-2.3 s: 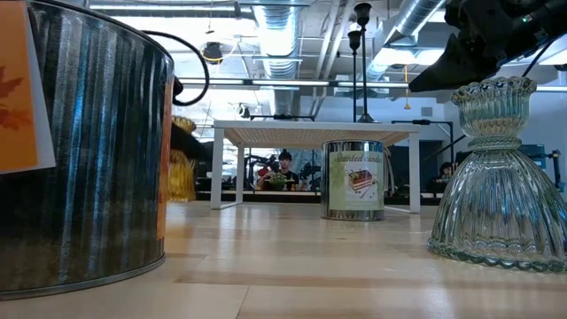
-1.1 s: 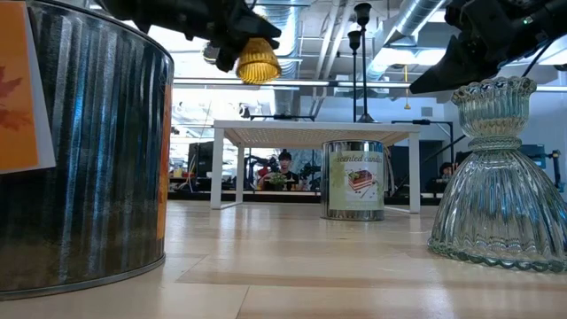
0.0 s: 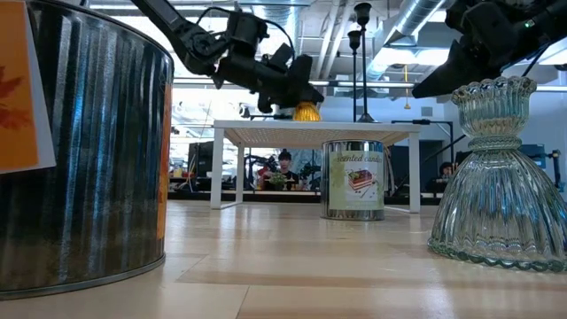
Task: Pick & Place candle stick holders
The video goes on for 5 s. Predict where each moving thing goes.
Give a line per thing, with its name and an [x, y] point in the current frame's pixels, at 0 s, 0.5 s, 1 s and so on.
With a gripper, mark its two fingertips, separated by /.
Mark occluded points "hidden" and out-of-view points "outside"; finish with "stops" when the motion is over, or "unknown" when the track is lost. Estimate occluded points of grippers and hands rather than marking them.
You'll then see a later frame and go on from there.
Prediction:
left gripper: [324, 99]/[307, 101] [324, 101]/[307, 103] [327, 98]/[310, 100] [328, 106]/[310, 107] [329, 108]/[310, 110] [330, 106]/[311, 108] [332, 105]/[309, 108] [336, 94]/[303, 100] [326, 61]/[288, 74] [291, 38]/[252, 56] [255, 15]/[215, 39]

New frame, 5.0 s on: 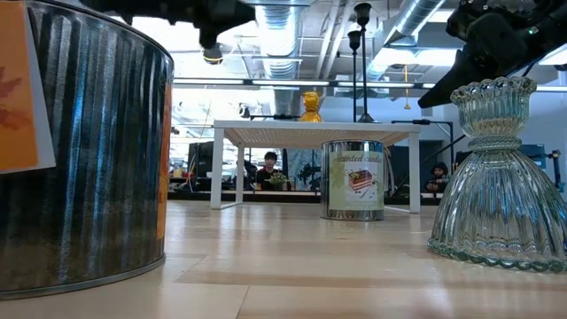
clear glass candlestick holder: [498, 174] [498, 174] [498, 174] [498, 174] [498, 174] [498, 174] [498, 174] [498, 174] [497, 174] [495, 175] [482, 176]
left gripper: [255, 15]/[215, 39] [241, 42]/[202, 67] [244, 59]/[211, 82] stops
right gripper: [417, 102]/[421, 106] [414, 98]/[417, 103] [405, 91]/[409, 96] [436, 96]/[442, 97] [455, 95]/[466, 93] [458, 86]/[472, 82] [454, 71]/[466, 66] [489, 82]/[532, 55] [487, 91]/[544, 62] [485, 107]/[526, 91] [471, 121]/[494, 113]

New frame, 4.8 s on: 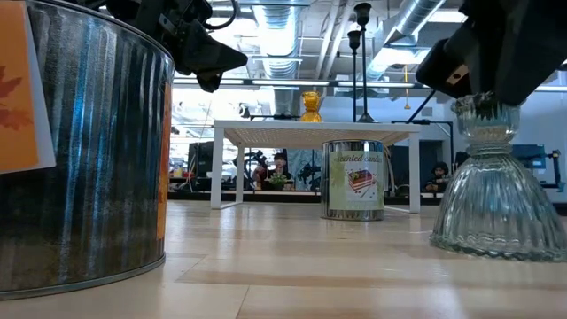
clear glass candlestick holder: [494, 175] [463, 178] [445, 150] [430, 115] [370, 78] [324, 76] [320, 89] [319, 97] stops
right gripper: [484, 115]/[511, 105] [452, 130]/[468, 124] [438, 105]/[447, 101] [428, 69]/[433, 67] [377, 39]/[382, 38] [332, 46]/[337, 47] [324, 65]/[329, 66] [320, 76]/[326, 78] [319, 81]/[326, 82] [318, 80]/[325, 82] [311, 54]/[317, 58]

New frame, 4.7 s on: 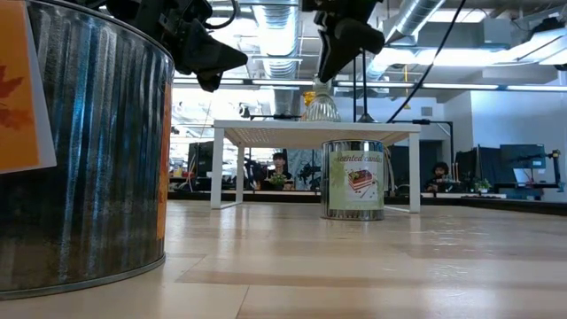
left gripper: [248, 60]/[214, 85] [248, 60]/[214, 85] [248, 60]/[214, 85] [248, 60]/[214, 85] [248, 59]/[215, 85] [249, 58]/[215, 84] [247, 63]/[215, 88] [240, 88]/[213, 106] [234, 105]/[218, 115] [242, 125]/[230, 127] [272, 153]/[257, 155]
right gripper: [317, 79]/[324, 82] [315, 44]/[321, 49] [341, 39]/[346, 41] [343, 43]/[348, 47] [348, 73]/[353, 77] [332, 94]/[337, 98] [331, 91]/[336, 95] [359, 74]/[363, 79] [375, 61]/[379, 65] [380, 55]/[385, 59] [381, 56]/[386, 60]

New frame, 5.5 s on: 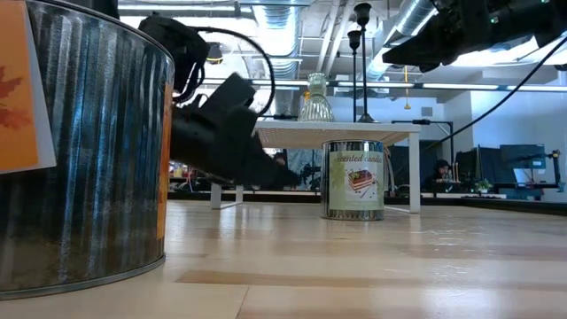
scented candle tin with green label: [353, 180] [353, 180] [353, 180] [353, 180] [354, 180] [358, 180] [362, 180] [372, 180] [387, 180] stops
left gripper: [301, 181]/[283, 183] [323, 167]/[301, 172] [328, 167]/[304, 173] [330, 165]/[306, 173] [335, 167]/[312, 174] [348, 175]/[324, 177] [361, 183]/[337, 180] [391, 190]/[365, 184] [408, 183]/[381, 181] [409, 183]/[384, 180] [411, 183]/[386, 180]
right gripper: [382, 58]/[386, 61] [385, 46]/[389, 50] [386, 39]/[391, 43] [387, 40]/[392, 45] [387, 41]/[392, 45] [387, 40]/[392, 45] [387, 40]/[392, 44] [387, 40]/[392, 44] [387, 42]/[392, 46] [387, 43]/[392, 47] [390, 49]/[394, 53]

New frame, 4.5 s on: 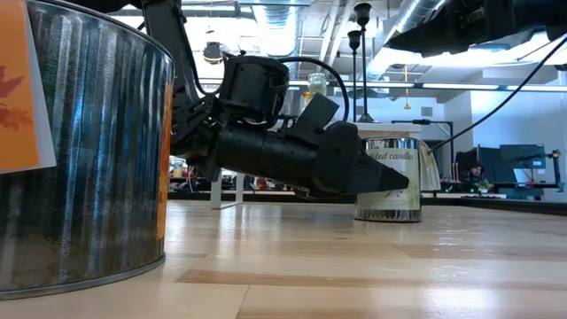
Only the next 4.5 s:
scented candle tin with green label: [388, 180] [390, 179] [354, 135] [292, 62] [260, 51] [260, 86] [262, 99] [264, 103] stops
left gripper: [409, 183]/[384, 180] [411, 183]/[386, 180] [374, 135]/[350, 142] [310, 60]/[285, 75] [278, 49]/[250, 63] [277, 84]/[248, 94] [278, 99]/[249, 107] [280, 105]/[251, 112] stops

